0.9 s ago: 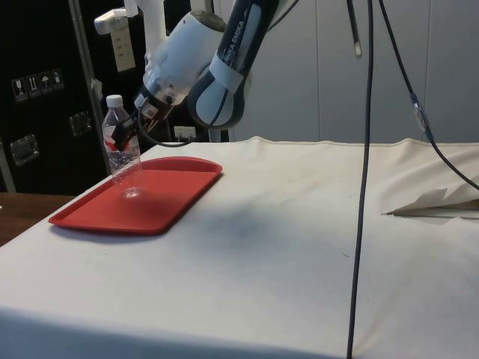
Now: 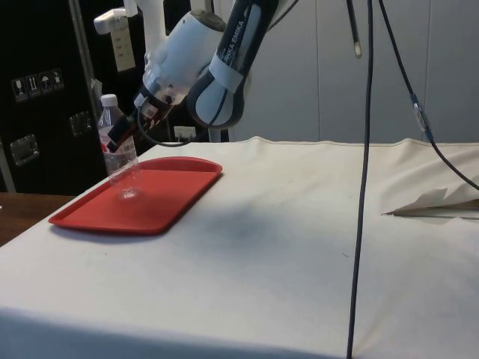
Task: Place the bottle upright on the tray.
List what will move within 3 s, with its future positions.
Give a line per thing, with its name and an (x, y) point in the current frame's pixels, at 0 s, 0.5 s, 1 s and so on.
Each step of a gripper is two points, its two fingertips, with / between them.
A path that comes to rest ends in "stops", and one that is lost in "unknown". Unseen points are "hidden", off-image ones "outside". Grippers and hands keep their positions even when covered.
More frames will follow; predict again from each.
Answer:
robot gripper: (111, 149)/(135, 140) (107, 138)/(133, 129) (102, 123)/(130, 114) (98, 103)/(127, 94) (94, 81)/(124, 73) (92, 59)/(122, 52) (91, 43)/(121, 37)

